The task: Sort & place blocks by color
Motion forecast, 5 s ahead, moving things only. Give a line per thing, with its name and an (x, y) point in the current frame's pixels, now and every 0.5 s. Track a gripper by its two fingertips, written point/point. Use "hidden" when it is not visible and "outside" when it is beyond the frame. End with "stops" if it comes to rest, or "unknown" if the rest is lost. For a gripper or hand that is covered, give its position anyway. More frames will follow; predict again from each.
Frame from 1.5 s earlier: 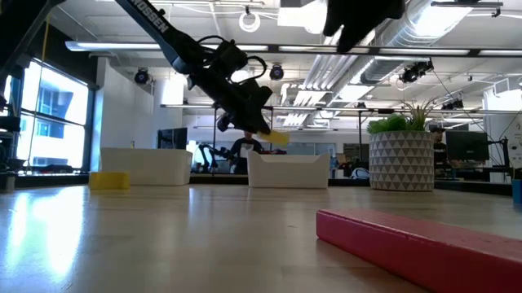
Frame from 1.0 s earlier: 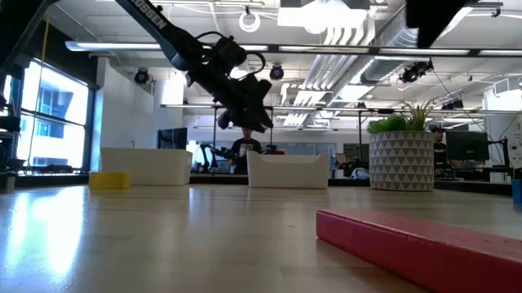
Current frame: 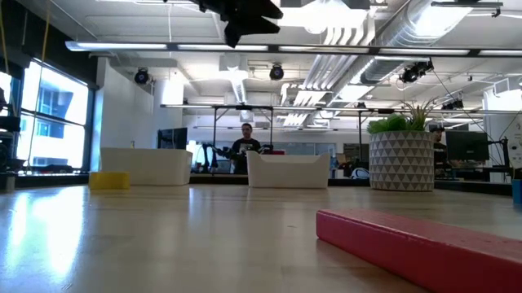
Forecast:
long red block: hidden hidden hidden hidden hidden hidden hidden (480, 73) (360, 69) (301, 59) (283, 44)
robot's left gripper: (278, 31)/(281, 20) (285, 8)/outside outside outside outside outside (287, 2)/outside (278, 16)/outside (267, 27)/(273, 6) (257, 30)/(264, 8) (252, 20)/outside
robot's right gripper: outside outside outside outside outside outside outside outside (387, 80)/(386, 76) (325, 73)/(325, 69) (296, 39)/(296, 36)

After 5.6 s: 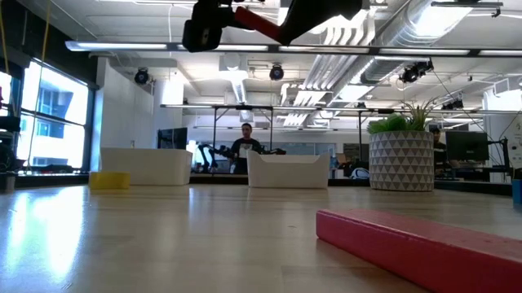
long red block: (262, 25) (262, 25) (260, 32) (240, 58) (208, 91) (177, 125) (159, 142) hidden hidden hidden hidden
robot's left gripper: (253, 26)/(260, 2) (251, 27)/(257, 6) (250, 31)/(251, 27) (236, 55)/(237, 52) (195, 103)/(196, 102) (170, 120)/(172, 120) (155, 141)/(157, 141) (147, 140)/(153, 142) (140, 123)/(145, 124) (115, 132)/(120, 132) (104, 157)/(109, 157)
robot's right gripper: (280, 42)/(281, 38) (279, 41)/(280, 38) (279, 41)/(280, 37) (286, 53)/(293, 47) (322, 76)/(331, 76) (327, 70)/(339, 74) (338, 75)/(352, 79) (363, 83)/(374, 83) (369, 85)/(379, 82) (377, 80)/(385, 79) (376, 80)/(384, 78)

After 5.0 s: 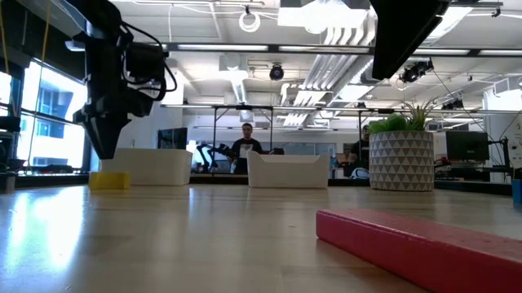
yellow rectangular block: (109, 181) (109, 181) (109, 181) (111, 176) (131, 145) (154, 87) (139, 34) (130, 2) hidden hidden hidden
robot's left gripper: (104, 157)/(109, 157) (106, 168)/(111, 168) (101, 180)/(105, 181) (106, 181)/(107, 180) (125, 157)/(125, 157) (170, 92)/(170, 92) (165, 27)/(165, 26) outside outside outside outside
robot's right gripper: (376, 80)/(384, 78) (375, 80)/(382, 78) (373, 80)/(380, 77) (364, 77)/(371, 76) (338, 66)/(335, 65) (285, 26)/(278, 27) outside outside outside outside outside

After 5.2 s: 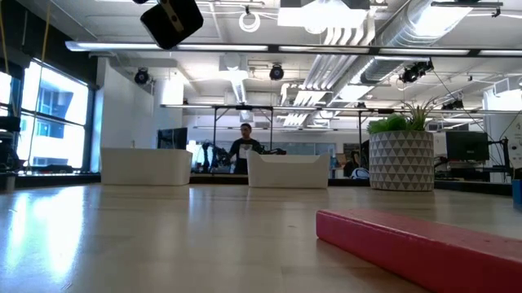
yellow rectangular block: hidden (193, 18) (234, 78) hidden hidden hidden hidden hidden hidden hidden hidden
robot's left gripper: outside (203, 10)/outside (217, 66)/(209, 46) (229, 88)/(228, 78) (230, 90)/(229, 81) (230, 90)/(229, 81) (229, 90)/(228, 81) (229, 90)/(228, 81) (224, 95)/(223, 86) stops
robot's right gripper: outside outside (241, 67)/(241, 67) (259, 104)/(261, 102) (284, 121)/(288, 120) (294, 128)/(301, 127) (336, 137)/(343, 134) (370, 125)/(371, 118) (420, 119)/(419, 111) (463, 134)/(465, 131) outside

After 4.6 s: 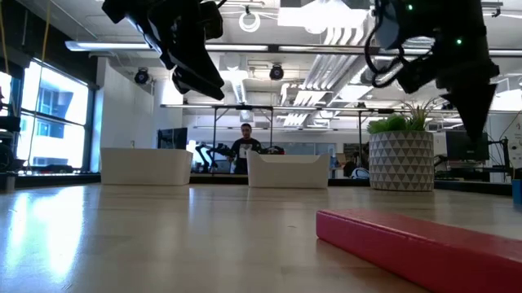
blue block: (520, 192) (520, 192) (520, 192) (520, 192) (489, 173) (410, 108) (362, 52) hidden hidden hidden hidden
robot's left gripper: (222, 96)/(221, 87) (222, 96)/(221, 87) (223, 96)/(221, 87) (224, 95)/(222, 85) (227, 91)/(226, 82) (239, 63)/(232, 53) (255, 14)/(248, 9) outside outside (277, 10)/(277, 14) (279, 1)/(280, 5)
robot's right gripper: (474, 139)/(475, 136) outside outside outside (512, 188)/(512, 188) (415, 116)/(416, 122) (333, 19)/(334, 34) outside outside outside outside

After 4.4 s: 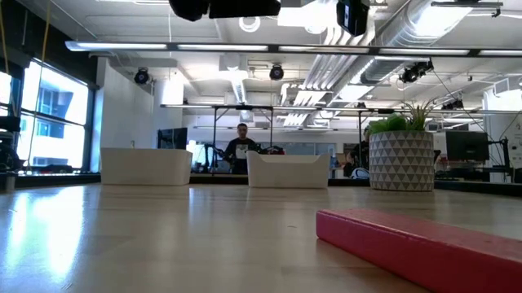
robot's left gripper: (279, 7)/(279, 10) (278, 3)/(279, 7) outside outside outside (255, 11)/(252, 16) outside outside outside outside outside
robot's right gripper: outside outside outside/(284, 1) outside/(283, 2) outside/(283, 5) outside/(284, 7) outside/(287, 11) outside/(286, 4) outside outside outside

